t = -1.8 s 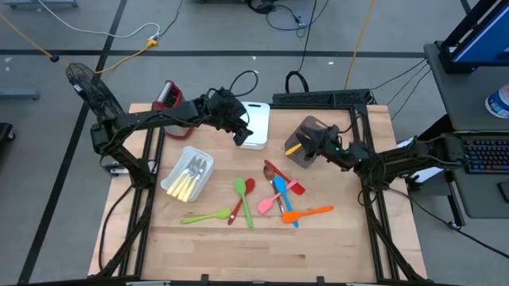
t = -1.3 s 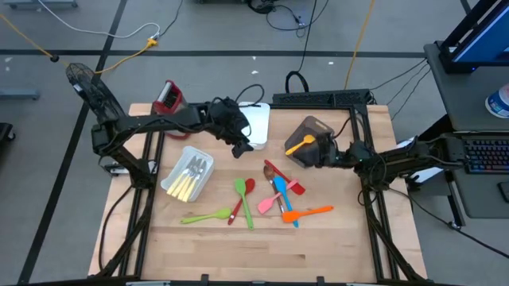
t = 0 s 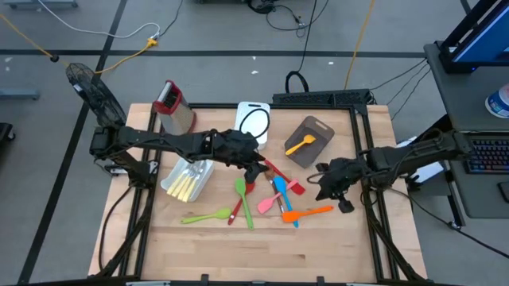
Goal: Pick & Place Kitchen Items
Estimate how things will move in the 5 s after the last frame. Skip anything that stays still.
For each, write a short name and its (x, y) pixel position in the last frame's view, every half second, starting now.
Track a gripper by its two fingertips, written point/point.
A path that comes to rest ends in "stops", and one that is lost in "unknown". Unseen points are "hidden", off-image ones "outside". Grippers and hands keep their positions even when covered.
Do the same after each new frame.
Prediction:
orange spoon: (305, 214) (305, 214) (305, 214) (305, 214) (305, 214) (305, 214) (305, 214) (304, 214) (302, 210) (295, 196) (292, 178)
robot's left gripper: (266, 159)/(270, 168) (265, 163)/(268, 173) (263, 166)/(266, 176) (261, 166)/(263, 176) (259, 167)/(260, 178) (259, 169)/(260, 179) (260, 175)/(261, 187) (245, 171)/(246, 182) (216, 164)/(217, 175) (207, 164)/(208, 175) (207, 159)/(208, 171)
robot's right gripper: (317, 200)/(317, 200) (316, 208)/(316, 208) (319, 212)/(315, 205) (317, 211)/(312, 202) (311, 213)/(307, 204) (309, 218)/(305, 210) (306, 218)/(304, 213) (305, 216)/(304, 214) (300, 214)/(300, 213) (287, 199)/(288, 198) (288, 169)/(289, 169)

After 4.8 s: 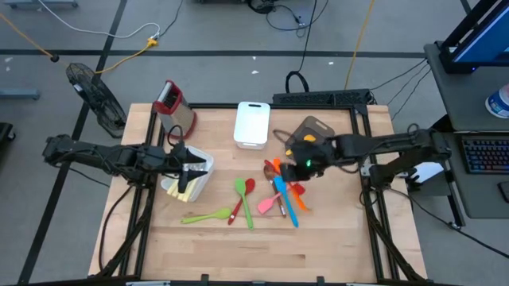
orange spoon: (290, 184) (295, 169) (299, 154) (302, 144) (303, 144) (304, 143) stops
robot's left gripper: (207, 161)/(208, 172) (207, 156)/(209, 168) (205, 151)/(206, 162) (203, 149)/(205, 161) (202, 151)/(204, 162) (202, 151)/(204, 162) (202, 152)/(204, 161) (205, 149)/(207, 157) (226, 158)/(230, 166) (239, 180)/(248, 184) (243, 199)/(255, 200)
robot's right gripper: (284, 180)/(285, 180) (295, 154)/(296, 155) (300, 143)/(301, 144) (302, 144)/(303, 145) (303, 138)/(305, 141) (296, 132)/(299, 138) (298, 126)/(298, 126) (302, 115)/(302, 115) (310, 120)/(310, 120) (317, 130)/(317, 130) (322, 140)/(322, 140)

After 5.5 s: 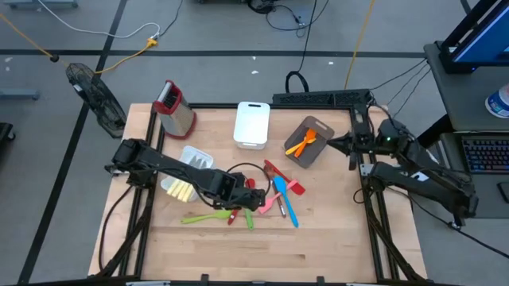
green spoon: (244, 201) (244, 201) (244, 201) (244, 201) (244, 201) (244, 202) (244, 200) (254, 186) (278, 159) (287, 146) (285, 140)
robot's left gripper: (244, 204)/(255, 203) (243, 205)/(255, 203) (241, 209)/(253, 207) (242, 209)/(253, 207) (240, 209)/(252, 207) (242, 211)/(249, 210) (244, 209)/(246, 208) (253, 194)/(254, 194) (287, 170)/(288, 170) (293, 155)/(294, 155) (290, 148)/(290, 148)
robot's right gripper: (326, 142)/(326, 142) (326, 141)/(326, 141) (325, 141)/(325, 141) (325, 141)/(325, 141) (325, 141)/(325, 141) (325, 141)/(325, 141) (325, 141)/(325, 141) (325, 141)/(325, 141) (322, 155)/(322, 155) (312, 158)/(310, 155) (301, 163)/(297, 154)

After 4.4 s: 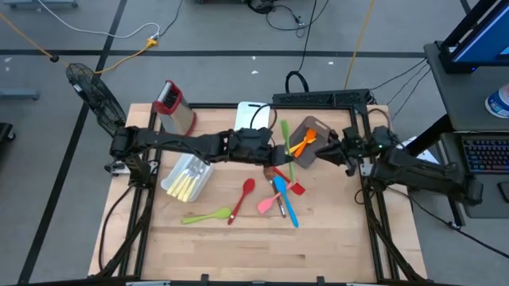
green spoon: (288, 148) (285, 141) (283, 134) (282, 131) (280, 131) (279, 132) (282, 125) (290, 116) (297, 122) (307, 134) (308, 144)
robot's left gripper: (293, 157)/(293, 157) (291, 149)/(291, 149) (287, 143)/(288, 143) (286, 142)/(286, 142) (284, 143)/(285, 143) (285, 145)/(288, 146) (280, 150)/(287, 156) (257, 141)/(264, 149) (236, 132)/(242, 139) (221, 131)/(226, 139) (217, 130)/(221, 138)
robot's right gripper: (316, 154)/(315, 152) (302, 162)/(299, 154) (290, 162)/(289, 152) (279, 160)/(281, 150) (278, 152)/(279, 149) (279, 151)/(279, 151) (281, 146)/(281, 145) (285, 135)/(286, 134) (285, 138)/(285, 139) (294, 145)/(294, 146) (296, 153)/(296, 154)

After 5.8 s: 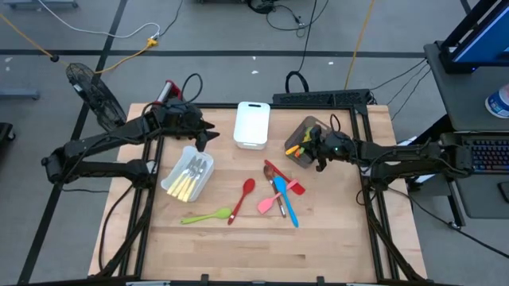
robot's left gripper: (215, 126)/(220, 134) (216, 127)/(220, 134) (216, 127)/(220, 135) (216, 127)/(220, 135) (219, 133)/(222, 141) (221, 141)/(224, 148) (223, 143)/(224, 152) (223, 149)/(222, 159) (211, 155)/(210, 165) stops
robot's right gripper: (298, 145)/(299, 147) (298, 144)/(298, 146) (298, 141)/(299, 147) (291, 137)/(290, 144) (291, 136)/(289, 140) (290, 151)/(288, 152) (291, 165)/(288, 162) (285, 178)/(285, 172) (284, 198)/(285, 192) (282, 214)/(287, 209) (282, 216)/(287, 212)

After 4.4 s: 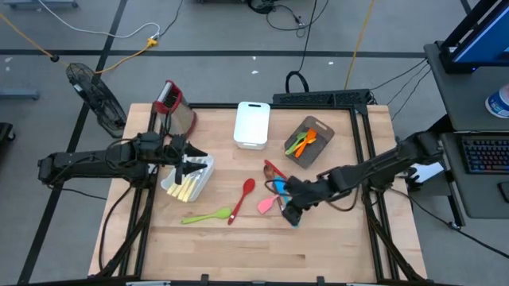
robot's right gripper: (283, 212)/(287, 206) (282, 218)/(287, 214) (280, 204)/(286, 200) (283, 204)/(289, 199) (282, 207)/(288, 203) (280, 205)/(286, 202) (288, 206)/(293, 203) (287, 204)/(292, 201) (290, 204)/(295, 203) (291, 203)/(292, 203) (285, 200)/(286, 200)

